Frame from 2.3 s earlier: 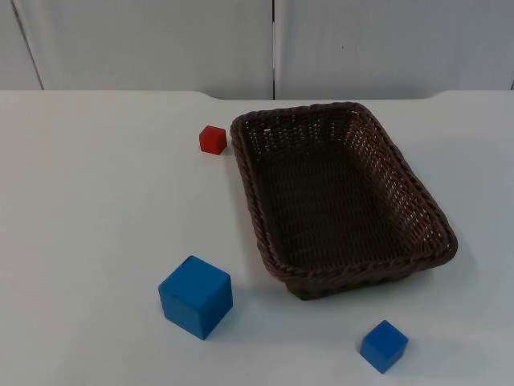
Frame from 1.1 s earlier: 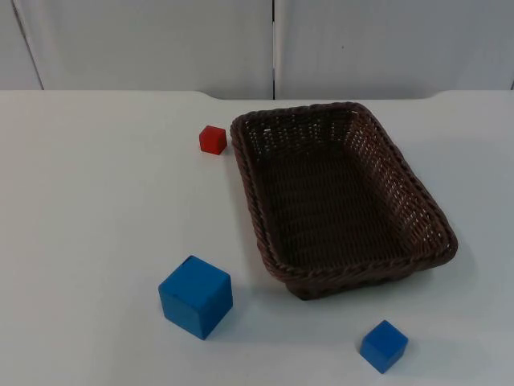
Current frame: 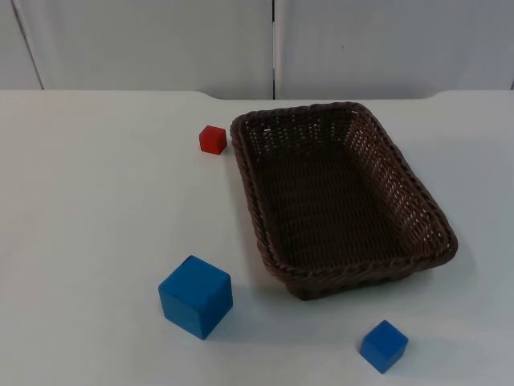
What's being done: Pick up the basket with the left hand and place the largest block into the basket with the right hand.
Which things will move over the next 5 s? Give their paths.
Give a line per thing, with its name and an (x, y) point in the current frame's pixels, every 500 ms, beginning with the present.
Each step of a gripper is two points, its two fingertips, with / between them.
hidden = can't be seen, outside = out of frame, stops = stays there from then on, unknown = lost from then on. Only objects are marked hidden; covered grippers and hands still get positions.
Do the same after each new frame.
left black gripper: outside outside outside outside (137, 103)/(225, 76) (163, 143)/(244, 116) (193, 172)/(271, 145) (216, 185)/(292, 158) (223, 201)/(293, 174) (238, 198)/(280, 182) (253, 189)/(272, 184)

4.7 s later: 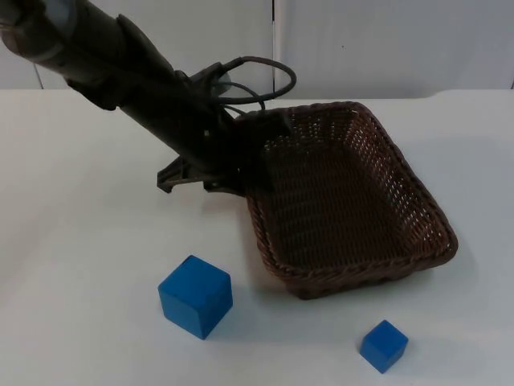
dark brown wicker basket: (337, 198) (345, 195) (376, 98) (336, 127) (296, 156) (231, 193) (205, 237) (199, 248) (202, 265) (127, 234) (98, 208)
left black gripper: (251, 192)/(269, 187) (255, 187)/(274, 182) (271, 99)/(292, 93) (231, 114)/(255, 109) (191, 129)/(217, 125) (120, 150)/(150, 145) (90, 195)/(122, 192) (84, 205)/(118, 202) (84, 223)/(120, 220) (34, 203)/(68, 198) outside

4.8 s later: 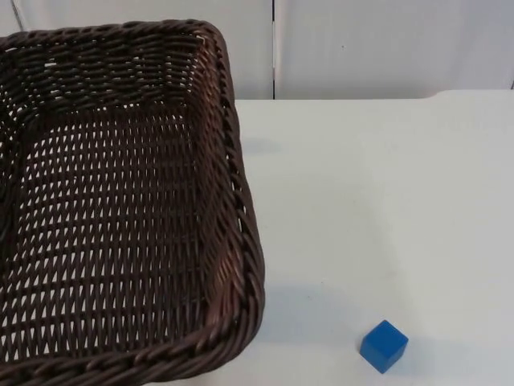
dark brown wicker basket: (98, 207) (97, 209) (96, 208) (95, 207) (94, 206) (93, 206) (89, 208) (85, 210) (81, 212) (78, 213) (76, 212)
right black gripper: outside outside outside outside (408, 263)/(465, 185) (324, 314)/(373, 226) (298, 333)/(329, 246) (260, 327)/(287, 252) (223, 321)/(244, 258) (212, 303)/(230, 250) (239, 270)/(260, 222)

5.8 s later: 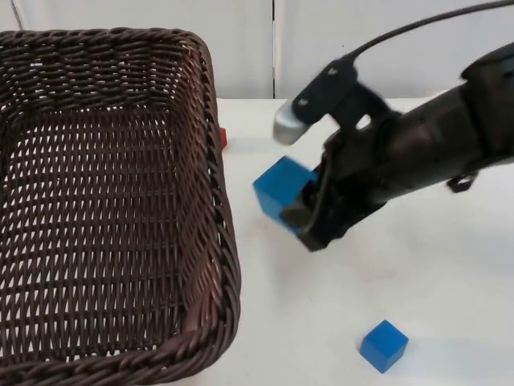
large blue cube: (289, 195) (335, 162) (380, 130) (359, 93) (312, 38) (243, 24) (168, 54) (107, 87) (120, 112) (128, 118) (130, 118)
right black gripper: (284, 216)/(308, 177) (323, 187)/(347, 147) (362, 159)/(385, 118) (344, 110)/(370, 76) (307, 51)/(330, 25) (247, 32)/(264, 11) (169, 68)/(188, 37) (106, 104)/(127, 65) (95, 116)/(116, 67) outside outside

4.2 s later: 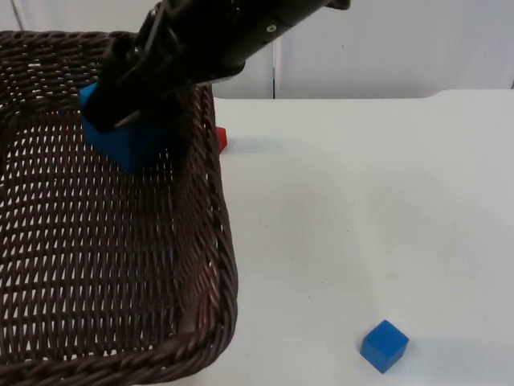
dark brown wicker basket: (70, 212) (71, 211) (73, 213) (83, 214) (119, 219) (153, 229) (180, 233) (187, 243) stops
large blue cube: (128, 119) (128, 117) (132, 119) (140, 121) (169, 132) (204, 153) (230, 172) (234, 190) stops
left black gripper: outside outside outside outside (10, 186)/(31, 179) (61, 207)/(89, 200) (106, 209)/(128, 204) (113, 221)/(142, 213) (107, 219)/(160, 196) (76, 131)/(143, 100) outside

